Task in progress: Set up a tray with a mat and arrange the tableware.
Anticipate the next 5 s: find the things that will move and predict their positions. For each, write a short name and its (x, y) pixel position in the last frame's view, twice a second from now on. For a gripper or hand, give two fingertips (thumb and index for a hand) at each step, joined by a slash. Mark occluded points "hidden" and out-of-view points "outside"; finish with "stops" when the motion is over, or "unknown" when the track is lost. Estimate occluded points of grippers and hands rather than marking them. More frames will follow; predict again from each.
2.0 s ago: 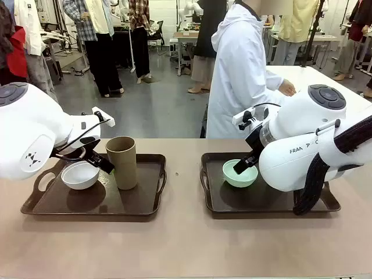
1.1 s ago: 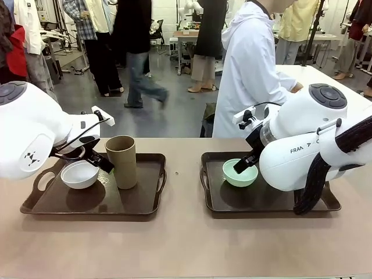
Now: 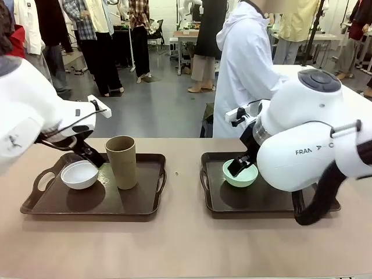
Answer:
beige cloth mat: hidden hidden (297, 95) (291, 99) (273, 101) (245, 103) (201, 98) (158, 93) (129, 101) (114, 112) (106, 117)
hand on the left: outside outside (294, 89)/(297, 93) (288, 95)/(290, 100) (265, 96)/(265, 102) (231, 94)/(229, 99) (190, 88)/(189, 92) (148, 81)/(149, 85) (119, 88)/(123, 90) (98, 98)/(104, 101) (87, 104)/(90, 107)
hand on the right: outside (287, 80)/(293, 81) (290, 86)/(298, 88) (288, 91)/(293, 94) (276, 94)/(280, 98) (257, 96)/(262, 100) (215, 95)/(216, 99) (173, 94)/(171, 99) (148, 101)/(145, 106) (135, 108)/(135, 114) (129, 110)/(130, 116)
robot's left gripper: (102, 167)/(82, 152) (71, 173)/(47, 157) (73, 165)/(49, 160) (41, 139)/(26, 152) (22, 128)/(9, 148) (28, 129)/(15, 150) stops
robot's right gripper: (255, 161)/(233, 174) (290, 184)/(256, 195) (341, 164)/(302, 161) outside outside outside outside stops

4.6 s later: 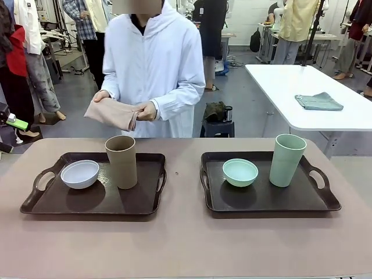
beige cloth mat: (112, 114) (104, 118) (97, 121) (95, 123) (102, 121) (114, 118) (128, 115) (123, 118) (134, 119) (135, 117) (133, 114)
hand on the left: (95, 101)/(100, 103) (85, 105)/(88, 108) (75, 110)/(76, 114) (73, 113)/(73, 116) (81, 110)/(79, 113) (92, 110)/(92, 115) (106, 113)/(108, 123) (117, 95)/(116, 103) (119, 92)/(123, 101) (120, 89)/(124, 97) (109, 86)/(115, 95)
hand on the right: (133, 109)/(134, 115) (128, 111)/(129, 117) (123, 112)/(124, 118) (122, 113)/(124, 120) (128, 112)/(130, 120) (128, 104)/(132, 112) (124, 91)/(130, 96) (121, 93)/(123, 99) (121, 87)/(123, 96) (121, 88)/(125, 94) (130, 86)/(134, 91)
robot's left gripper: (27, 129)/(13, 150) (27, 129)/(13, 150) (27, 129)/(13, 150) (27, 129)/(13, 150) (27, 129)/(13, 150) (28, 131)/(13, 151) (19, 124)/outside (18, 121)/outside (25, 128)/outside (33, 130)/(2, 128) (54, 138)/(25, 138)
robot's right gripper: outside outside outside outside outside outside (338, 116)/(328, 109) (246, 129)/(230, 128) (229, 137)/(216, 138) (229, 125)/(219, 132) (186, 144)/(184, 163)

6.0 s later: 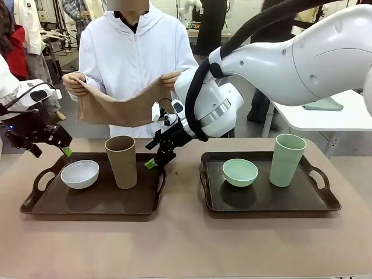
white bowl: (80, 174) (80, 174) (80, 174) (80, 174) (80, 174) (80, 174) (81, 174) (80, 174) (67, 159) (50, 126) (44, 116)
tall brown cup: (122, 162) (122, 162) (116, 164) (116, 163) (116, 163) (115, 163) (115, 162) (116, 155) (114, 132) (112, 105) (114, 101)
beige cloth mat: (123, 106) (125, 94) (121, 90) (120, 93) (120, 96) (121, 99) (120, 100) (116, 101) (120, 101) (121, 101) (121, 94)
hand on the left: (79, 78)/(86, 90) (69, 66)/(79, 74) (66, 52)/(76, 63) (83, 53)/(89, 62) (99, 54)/(101, 61) (106, 58)/(107, 62) (104, 61)/(103, 65) (109, 57)/(104, 64) (111, 56)/(109, 65) (105, 59)/(106, 65) (82, 48)/(85, 55)
hand on the right: (162, 77)/(163, 81) (176, 72)/(177, 77) (174, 80)/(176, 84) (152, 68)/(152, 72) (129, 57)/(127, 60) (118, 55)/(117, 57) (119, 62)/(119, 66) (113, 62)/(110, 68) (116, 62)/(111, 68) (125, 63)/(120, 70) (148, 57)/(145, 62)
robot's left gripper: (69, 155)/(42, 155) (70, 158)/(43, 158) (70, 161)/(44, 160) (76, 170)/(51, 168) (79, 176)/(55, 174) (75, 177)/(70, 177) (73, 174)/(72, 174) (69, 172)/(68, 172) (57, 165)/(55, 165) (27, 115)/(26, 115) (26, 116)/(24, 116)
robot's right gripper: (148, 149)/(147, 166) (142, 153)/(142, 169) (127, 151)/(129, 169) (121, 158)/(121, 175) (116, 161)/(115, 179) (112, 170)/(112, 172) (112, 167)/(112, 174) (117, 160)/(116, 175) (113, 133)/(110, 146) (117, 106)/(109, 117) (118, 109)/(110, 120)

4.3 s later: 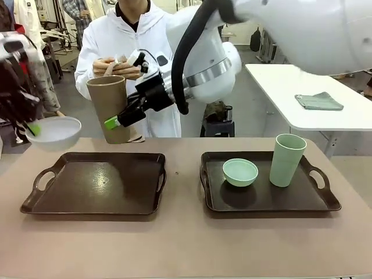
white bowl: (53, 133) (44, 116) (44, 117) (44, 117) (44, 117) (44, 117) (44, 117) (44, 117) (44, 117) (44, 117) (54, 136)
tall brown cup: (111, 109) (114, 101) (113, 102) (113, 101) (113, 101) (113, 101) (113, 101) (113, 101) (113, 101) (113, 101) (121, 120)
beige cloth mat: (121, 101) (120, 100) (121, 86) (113, 91) (100, 139) (94, 166) (93, 192) stops
hand on the left: (113, 59)/(112, 66) (94, 58)/(98, 65) (63, 34)/(66, 42) (46, 42)/(51, 51) (25, 114)/(30, 123) (12, 161)/(19, 169) (30, 174)/(20, 186) (60, 151)/(56, 157) (66, 145)/(61, 149) (102, 135)/(98, 140) outside
hand on the right: (120, 60)/(113, 68) (133, 67)/(130, 72) (171, 42)/(169, 48) (159, 49)/(157, 55) (166, 118)/(158, 128) (159, 161)/(153, 173) (156, 171)/(161, 183) (162, 152)/(167, 158) (167, 147)/(168, 152) (178, 136)/(183, 140) outside
robot's left gripper: (37, 133)/(36, 133) (26, 113)/(24, 113) (26, 116)/(24, 116) (26, 116)/(24, 116) (26, 116)/(24, 116) (26, 116)/(24, 116) (26, 116)/(24, 116) (26, 116)/(24, 116) (26, 116)/(24, 116) (26, 116)/(24, 116) (37, 133)/(35, 133)
robot's right gripper: (113, 114)/(107, 125) (118, 105)/(110, 116) (118, 108)/(110, 119) (117, 107)/(109, 117) (117, 107)/(109, 117) (117, 107)/(109, 117) (117, 107)/(109, 117) (117, 107)/(109, 117) (117, 107)/(109, 117) (117, 107)/(109, 117) (124, 121)/(118, 133)

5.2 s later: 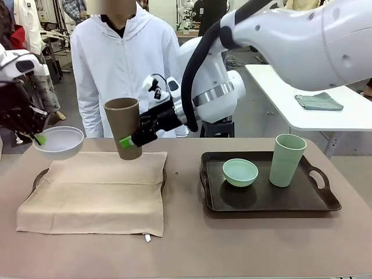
white bowl: (58, 143) (64, 150) (69, 156) (77, 164) (83, 169) (84, 172) stops
tall brown cup: (124, 128) (126, 136) (128, 144) (128, 151) (126, 157) stops
hand on the left: outside outside outside outside outside outside outside outside outside (313, 103)/(313, 108) (322, 103)/(323, 108)
hand on the right: outside outside outside outside outside outside outside outside outside (289, 91)/(296, 90) (304, 91)/(311, 93)
robot's left gripper: (42, 142)/(41, 142) (54, 156)/(53, 156) (53, 156)/(52, 156) (64, 162)/(63, 162) (70, 170)/(69, 170) (76, 170)/(68, 170) (79, 168)/(56, 168) (63, 156)/(39, 153) (56, 142)/(30, 138) (65, 135)/(39, 130) (66, 133)/(40, 128)
robot's right gripper: (126, 131)/(121, 143) (125, 149)/(122, 163) (125, 149)/(122, 163) (129, 151)/(126, 166) (126, 159)/(124, 174) (126, 159)/(124, 176) (128, 161)/(125, 177) (146, 160)/(140, 172) (182, 164)/(167, 171) (212, 144)/(185, 149) (220, 134)/(188, 141)

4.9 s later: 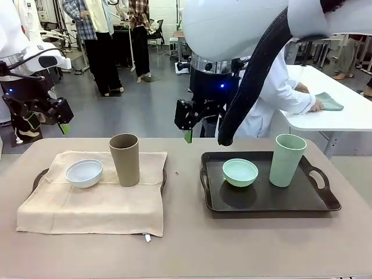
teal cloth mat: (321, 102) (320, 98) (305, 97) (279, 103) (252, 109) (243, 116) (249, 121) (252, 123) (247, 122) (236, 120) (237, 114)
hand on the left: (321, 103)/(322, 109) (321, 97)/(321, 102) (303, 92)/(301, 96) (267, 96)/(264, 99) (233, 99)/(232, 103) (220, 102)/(220, 107) (227, 104)/(226, 109) (229, 105)/(228, 110) (225, 105)/(223, 110) (213, 106)/(212, 111) (212, 109)/(210, 113)
hand on the right: (302, 91)/(309, 93) (308, 87)/(313, 88) (301, 83)/(306, 85) (280, 88)/(286, 91) (261, 94)/(267, 98) (259, 102)/(264, 105) (270, 108)/(275, 112) (274, 110)/(278, 115) (268, 109)/(273, 114) (257, 103)/(260, 108) (252, 91)/(257, 96)
robot's left gripper: (66, 132)/(39, 127) (66, 133)/(40, 128) (66, 133)/(40, 128) (66, 133)/(40, 128) (55, 138)/(31, 138) (44, 120)/(26, 131) (13, 101)/(4, 123) outside stops
robot's right gripper: (220, 134)/(189, 141) (219, 136)/(188, 142) (219, 136)/(188, 142) (219, 136)/(189, 142) (274, 130)/(246, 121) (330, 125)/(311, 103) (355, 156)/(345, 131) outside stops

